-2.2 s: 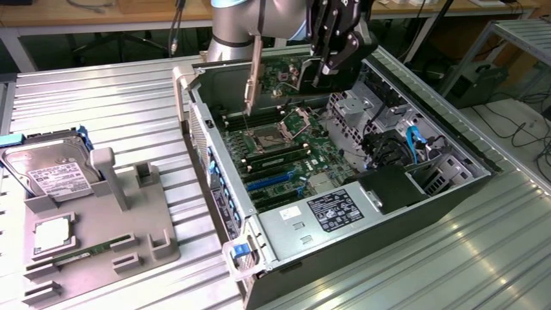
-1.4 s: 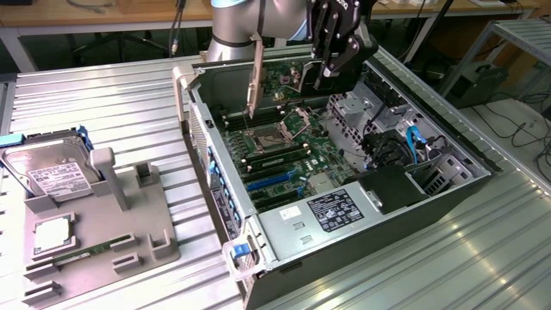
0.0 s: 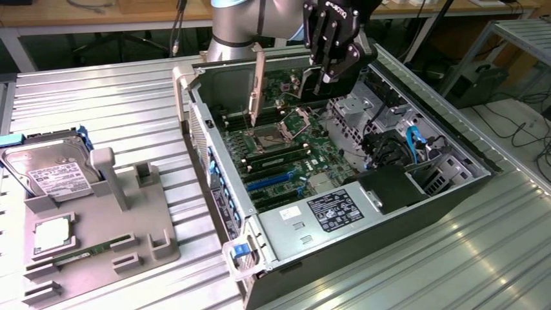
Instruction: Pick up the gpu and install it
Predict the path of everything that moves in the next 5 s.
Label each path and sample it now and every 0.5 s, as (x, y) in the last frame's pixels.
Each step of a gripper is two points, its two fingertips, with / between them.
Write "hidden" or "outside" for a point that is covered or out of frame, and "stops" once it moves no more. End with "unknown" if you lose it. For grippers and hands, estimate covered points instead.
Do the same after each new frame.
graphics card with metal bracket: (303, 85) (303, 87) (302, 88) (302, 89) (302, 90) (302, 92) (302, 94) (302, 96) (301, 99) (300, 102) (299, 105)
gripper: (315, 84)/(321, 91) (314, 85)/(320, 92) (314, 85)/(320, 93) (314, 86)/(320, 94) (314, 87)/(320, 95) (313, 89)/(319, 96) (313, 90)/(319, 98) (312, 91)/(319, 99) (312, 93)/(318, 100) (311, 95)/(317, 103) (310, 99)/(316, 106)

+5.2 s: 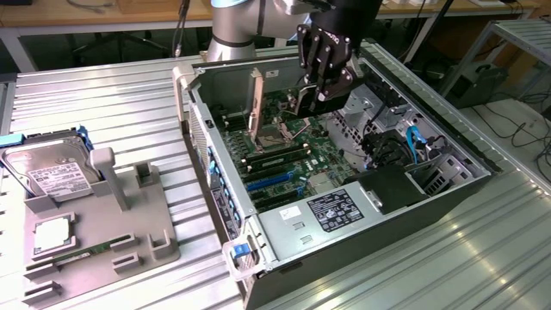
graphics card with metal bracket: (299, 106) (298, 108) (297, 110) (297, 113) (296, 117) (295, 120) (294, 123) (292, 127) (291, 132) (288, 137) (287, 139)
gripper: (310, 100)/(316, 108) (309, 104)/(314, 111) (309, 107)/(313, 114) (308, 111)/(312, 119) (306, 115)/(311, 123) (305, 117)/(310, 125) (305, 119)/(310, 126) (304, 121)/(309, 129) (302, 126)/(307, 134) (299, 131)/(304, 138) (296, 134)/(301, 142)

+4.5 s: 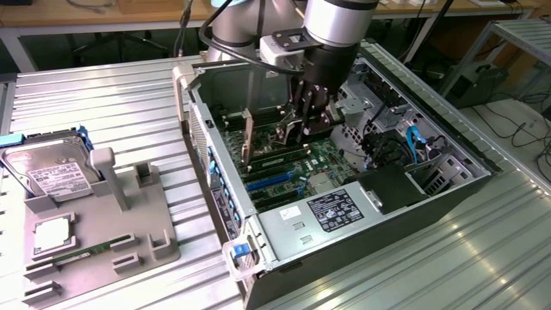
graphics card with metal bracket: (288, 137) (287, 139) (286, 142) (284, 144) (282, 146) (281, 149) (279, 151) (278, 153) (277, 154) stops
gripper: (299, 131)/(304, 138) (296, 134)/(301, 142) (294, 138)/(298, 145) (292, 140)/(296, 147) (290, 141)/(295, 149) (289, 144)/(294, 152) (287, 146)/(291, 154) (287, 149)/(291, 156) (286, 150)/(290, 158) stops

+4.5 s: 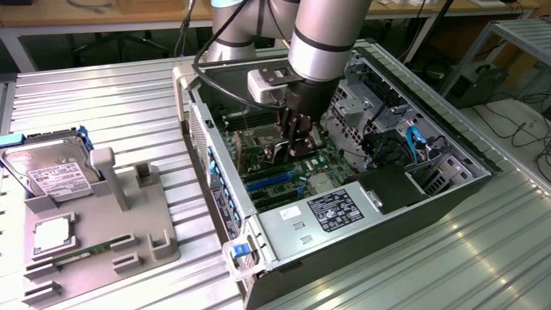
graphics card with metal bracket: (276, 155) (276, 157) (274, 159) (273, 161) (273, 164) (273, 166) (273, 168) stops
gripper: (285, 151)/(290, 159) (285, 153)/(289, 161) (284, 155)/(288, 162) (283, 157)/(287, 165) (284, 160)/(288, 168) (282, 161)/(287, 169) (282, 163)/(286, 170) stops

